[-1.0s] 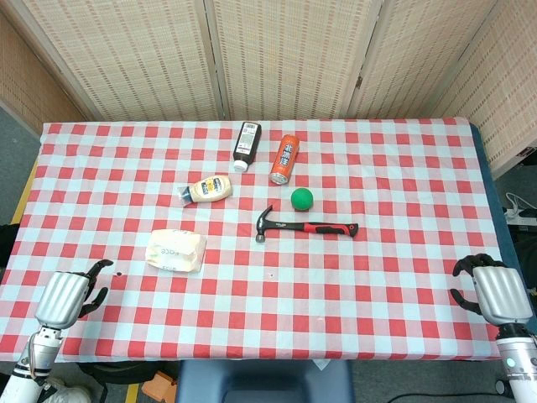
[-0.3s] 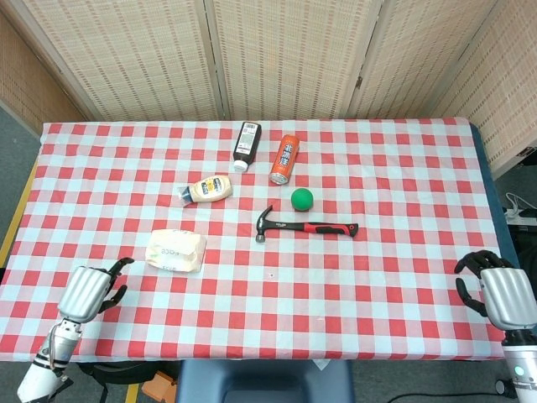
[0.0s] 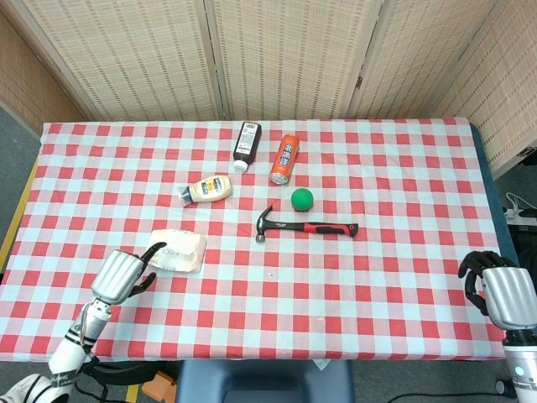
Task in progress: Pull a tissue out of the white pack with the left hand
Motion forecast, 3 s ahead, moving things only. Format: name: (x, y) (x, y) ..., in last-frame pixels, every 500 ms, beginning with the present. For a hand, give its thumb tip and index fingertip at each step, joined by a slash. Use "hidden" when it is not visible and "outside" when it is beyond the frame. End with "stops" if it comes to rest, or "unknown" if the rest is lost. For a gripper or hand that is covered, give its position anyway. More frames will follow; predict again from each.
white tissue: (175, 241) (175, 241) (175, 241) (167, 244) (136, 253) (98, 256) (82, 249)
left robot hand: (154, 274)/(166, 244) (182, 264)/(190, 244) (187, 249)/(190, 244) (158, 248)/(160, 243) (101, 253)/(103, 249) (66, 262)/(68, 257) (59, 264)/(60, 259)

